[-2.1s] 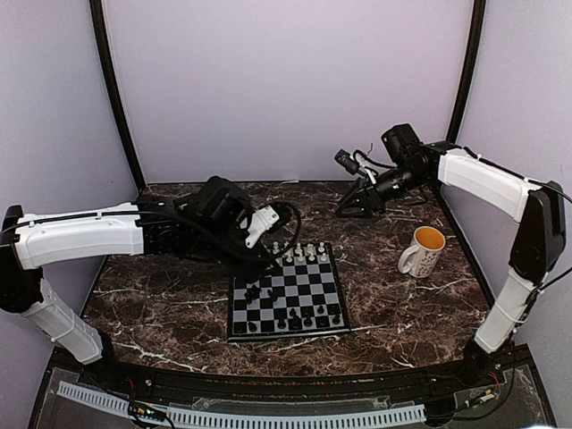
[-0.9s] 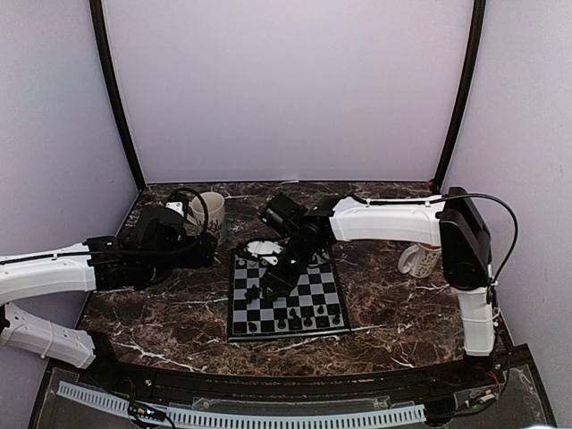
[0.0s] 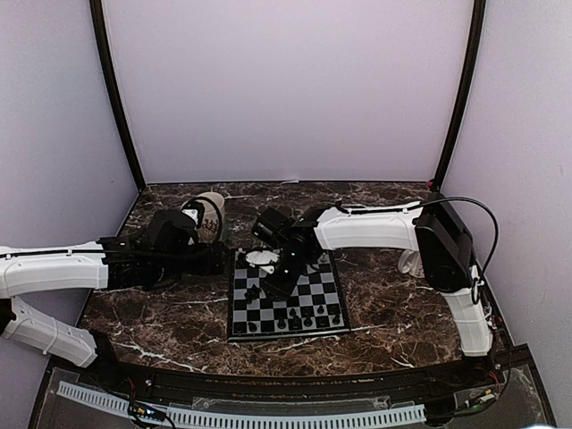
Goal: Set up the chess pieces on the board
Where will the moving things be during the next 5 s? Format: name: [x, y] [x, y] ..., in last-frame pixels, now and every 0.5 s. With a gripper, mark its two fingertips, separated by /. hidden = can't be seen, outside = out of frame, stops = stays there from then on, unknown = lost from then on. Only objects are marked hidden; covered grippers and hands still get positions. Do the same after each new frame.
black chess bishop: [271, 294] [273, 291] [278, 280] [285, 264] [281, 265] [280, 262] [279, 262] [269, 245] [267, 296] [268, 313] [267, 322]
left gripper: [223, 271]/[226, 248] [224, 271]/[228, 248] [232, 268]/[237, 248] [246, 262]/[253, 246] [268, 260]/[277, 244] [274, 262]/[281, 251] [276, 261]/[281, 255] [269, 246]/[270, 242] [266, 298]/[269, 293] [267, 315]/[270, 310] [267, 325]/[270, 320]
right gripper: [266, 292]/[273, 298] [271, 290]/[275, 294] [275, 278]/[280, 283] [282, 262]/[286, 267] [280, 265]/[283, 269] [280, 260]/[283, 265] [280, 259]/[287, 266] [328, 245]/[333, 250] [337, 247]/[342, 252] stops

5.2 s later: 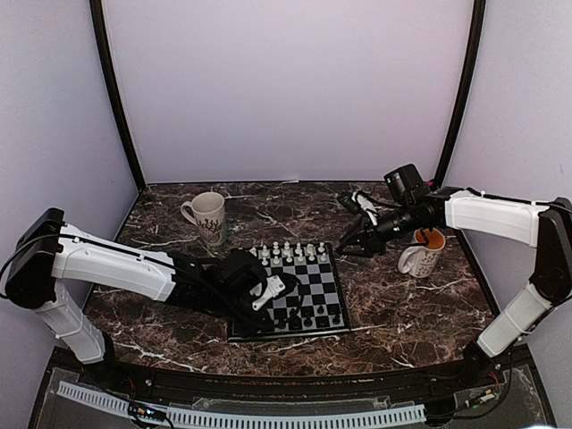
black pawn: hidden hidden hidden hidden [248, 297] [248, 297] [248, 297] [250, 300] [262, 307] [280, 312] [281, 314]
left gripper: [266, 328]/[270, 323] [268, 329]/[272, 322] [266, 327]/[271, 319] [258, 310]/[264, 301] [242, 285]/[249, 274] [245, 297]/[255, 289] [246, 302]/[256, 295] [247, 304]/[254, 299] [259, 309]/[265, 305] [276, 312]/[282, 308] [277, 313]/[283, 309]
right gripper: [336, 248]/[341, 254] [336, 248]/[341, 254] [336, 248]/[341, 254] [334, 240]/[340, 245] [330, 227]/[336, 232] [332, 241]/[337, 246] [333, 246]/[338, 251] stops

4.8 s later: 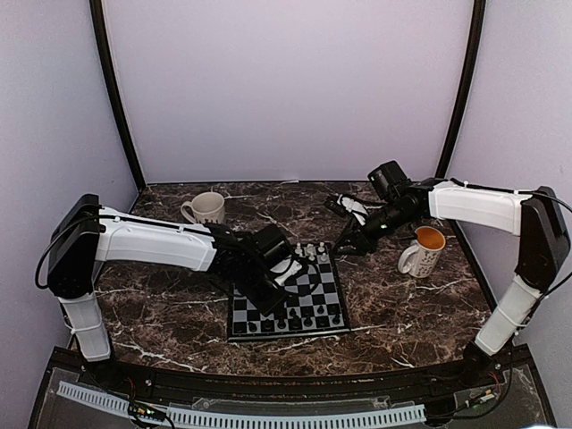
black pawn: hidden hidden hidden [255, 295] [255, 295] [258, 299] [266, 312] stops
left gripper: [277, 313]/[282, 308] [276, 315]/[283, 309] [266, 308]/[275, 302] [256, 301]/[264, 295] [252, 298]/[259, 293] [255, 301]/[260, 297] [263, 313]/[269, 309] [264, 313]/[269, 308] [263, 313]/[269, 309] [262, 314]/[270, 309] [259, 307]/[269, 300]

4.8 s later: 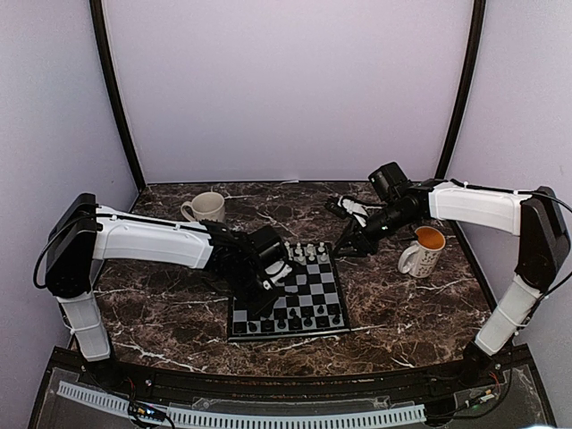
black pawn: hidden hidden hidden hidden [254, 294] [254, 294] [254, 294] [254, 294] [260, 292] [271, 285] [278, 282]
left gripper: [262, 315]/[271, 309] [256, 295]/[267, 287] [256, 297]/[268, 290] [253, 297]/[265, 291] [250, 298]/[262, 293] [249, 298]/[258, 293] [251, 298]/[257, 293] [252, 297]/[258, 293] [258, 294]/[262, 289] [268, 288]/[271, 284] [274, 285]/[277, 281]
right gripper: [333, 250]/[338, 256] [333, 251]/[338, 256] [333, 251]/[338, 256] [333, 255]/[338, 260] [333, 258]/[339, 264] [333, 259]/[339, 265] [333, 259]/[339, 265] [332, 254]/[337, 259] [320, 250]/[326, 256] [303, 261]/[309, 266] [291, 272]/[297, 276]

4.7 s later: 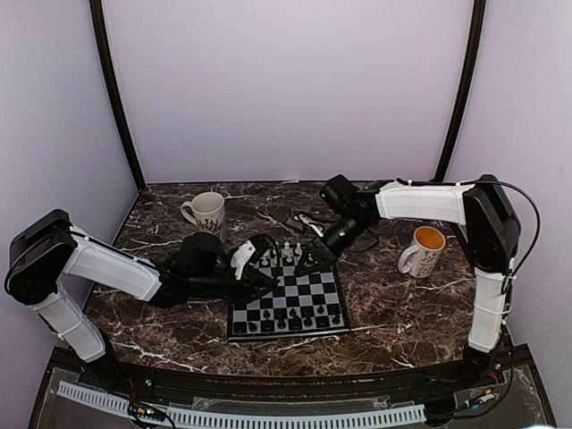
black pawn: [276, 282] [279, 282] [282, 281] [282, 279] [283, 277] [279, 281] [267, 297] [254, 312] stops
left gripper: [273, 285]/[275, 281] [276, 286]/[278, 281] [277, 286]/[280, 281] [270, 285]/[275, 278] [263, 284]/[270, 275] [248, 280]/[256, 267] [218, 270]/[227, 250] [188, 260]/[198, 233] [188, 262]/[198, 235] [192, 268]/[202, 242] [206, 277]/[216, 258]
right gripper: [295, 271]/[301, 275] [287, 273]/[294, 277] [282, 275]/[289, 278] [282, 274]/[288, 277] [282, 273]/[287, 276] [277, 278]/[282, 281] [264, 293]/[270, 296] [252, 308]/[258, 310] [250, 308]/[258, 311] [248, 305]/[258, 309] [270, 296]/[279, 301]

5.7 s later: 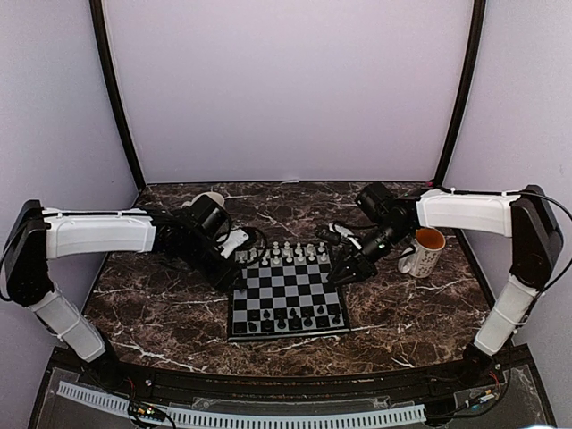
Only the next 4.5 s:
black pawn: [240, 287] [240, 287] [240, 287] [240, 287] [240, 284] [250, 263] [268, 255] [279, 275] [277, 300] [276, 300]
left gripper: [235, 290]/[245, 282] [237, 294]/[246, 287] [237, 293]/[246, 287] [238, 292]/[245, 286] [238, 287]/[244, 283] [248, 265]/[251, 261] [266, 257]/[268, 253] [275, 255]/[279, 249] [273, 259]/[279, 252] [243, 270]/[253, 257]
right gripper: [327, 280]/[333, 286] [327, 281]/[332, 287] [326, 282]/[332, 289] [326, 282]/[332, 289] [327, 268]/[332, 274] [342, 190]/[365, 200] [314, 213]/[330, 221] [290, 237]/[299, 241] [286, 242]/[293, 246] [287, 261]/[294, 266]

